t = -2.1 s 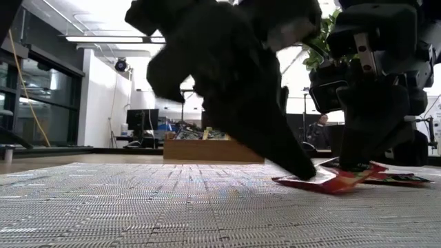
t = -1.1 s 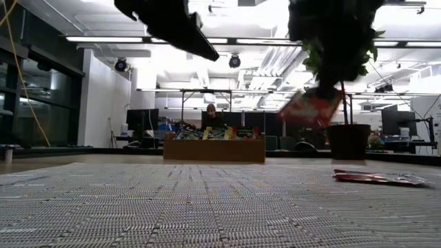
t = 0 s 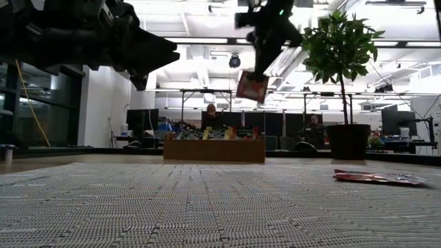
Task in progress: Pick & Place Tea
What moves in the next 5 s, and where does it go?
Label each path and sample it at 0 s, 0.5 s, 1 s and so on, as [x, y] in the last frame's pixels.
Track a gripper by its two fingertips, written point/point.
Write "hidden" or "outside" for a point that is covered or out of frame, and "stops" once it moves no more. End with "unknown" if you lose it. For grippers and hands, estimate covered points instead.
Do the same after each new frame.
red tea packet: [252, 87] [244, 118] [245, 122] [246, 125] [246, 129] [246, 132] stops
robot's left gripper: [180, 54]/[177, 45] [179, 51]/[175, 42] [178, 50]/[174, 40] [178, 50]/[174, 40] [178, 50]/[174, 40] [178, 51]/[174, 40] [178, 50]/[174, 40] [179, 61]/[176, 51] [195, 62]/[193, 54] [197, 81]/[194, 73] [264, 109]/[263, 104]
robot's right gripper: [258, 75]/[258, 75] [247, 104]/[247, 104] [250, 114]/[250, 114] [249, 116]/[249, 116] [248, 117]/[248, 117] [250, 118]/[250, 118] [250, 119]/[248, 118] [261, 94]/[260, 93] [278, 70]/[278, 70] [334, 93]/[334, 93] [408, 121]/[408, 121]

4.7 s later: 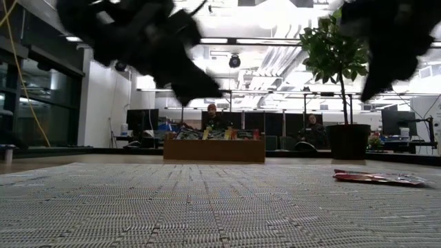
robot's left gripper: [219, 94]/[216, 86] [293, 101]/[291, 99] [308, 124]/[308, 123] [323, 121]/[323, 121] [343, 128]/[343, 128] [346, 130]/[346, 130] [346, 154]/[346, 154] [335, 173]/[335, 173] [330, 192]/[330, 192] [329, 192]/[329, 192] [332, 190]/[332, 190]
robot's right gripper: [358, 99]/[358, 99] [424, 123]/[424, 123] outside outside outside outside outside outside [438, 136]/outside [406, 149]/[428, 169] [397, 158]/[419, 178]

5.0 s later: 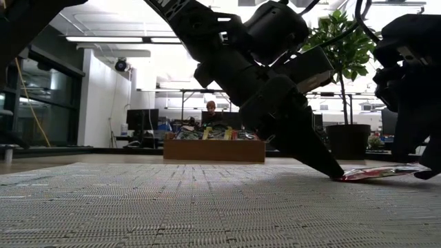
red tea packet: [380, 172] [380, 173] [373, 172] [364, 137] [321, 70] [282, 69] [271, 90] [260, 110] [250, 127] [247, 134] [246, 135]
robot's left gripper: [332, 190]/[332, 190] [332, 190]/[332, 190] [330, 173]/[330, 173] [291, 76]/[291, 76] [229, 43]/[229, 43] [180, 37]/[180, 37] [141, 56]/[141, 56] [132, 60]/[132, 60] [130, 62]/[130, 62] [128, 60]/[128, 60] [126, 67]/[126, 67]
robot's right gripper: [397, 158]/[419, 178] [406, 168]/[408, 170] [398, 165]/[398, 165] [388, 130]/[388, 130] [333, 49]/[333, 49] [284, 61]/[284, 62] [254, 97]/[254, 97] [260, 110]/[260, 110] [257, 110]/[257, 110] [257, 110]/[256, 110] [230, 66]/[230, 66]

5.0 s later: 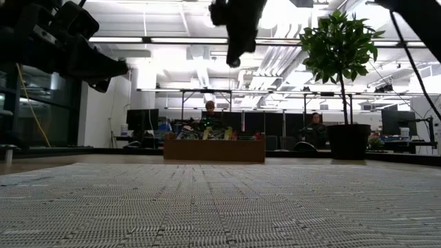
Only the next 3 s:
robot's left gripper: [126, 67]/[126, 67] [120, 71]/[120, 71] [124, 79]/[124, 79] [131, 75]/[131, 75] [128, 76]/[128, 76] [125, 91]/[125, 91] [124, 94]/[124, 94]
robot's right gripper: [230, 66]/[230, 66] [255, 57]/[255, 57] [299, 50]/[299, 50] [325, 56]/[325, 56] [332, 66]/[332, 66] [336, 77]/[335, 78] [336, 77]/[336, 78]

